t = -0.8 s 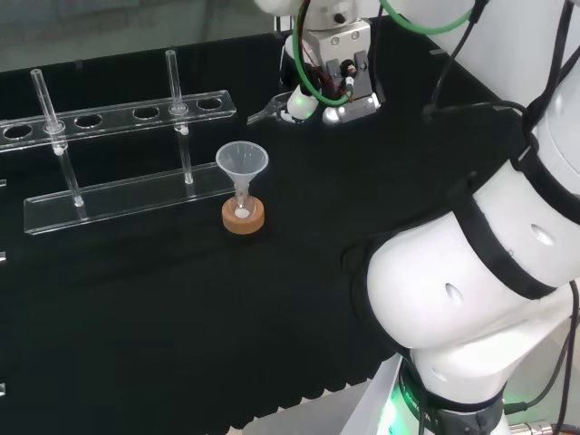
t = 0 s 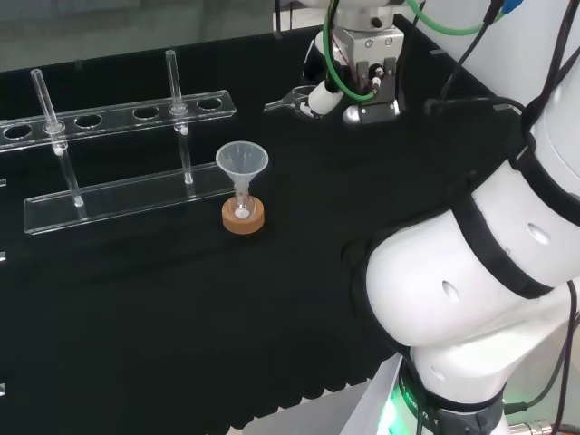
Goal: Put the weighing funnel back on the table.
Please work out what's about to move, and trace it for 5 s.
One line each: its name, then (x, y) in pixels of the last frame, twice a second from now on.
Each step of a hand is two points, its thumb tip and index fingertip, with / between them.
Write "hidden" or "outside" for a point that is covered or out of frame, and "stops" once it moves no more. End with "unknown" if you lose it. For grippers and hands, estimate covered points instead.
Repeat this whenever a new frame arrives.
clear glass weighing funnel: (294, 100) (301, 104) (308, 107) (313, 107) (311, 126) (308, 144) (305, 154) (301, 162) (298, 166) stops
five-fingered robot hand: (307, 83)/(298, 109) (315, 88)/(305, 112) (322, 92)/(312, 114) (327, 92)/(318, 114) (325, 111)/(315, 132) (322, 130)/(313, 150) (318, 140)/(310, 159) (314, 147)/(305, 167) (310, 150)/(302, 169) (311, 151)/(303, 171) (310, 145)/(306, 172)

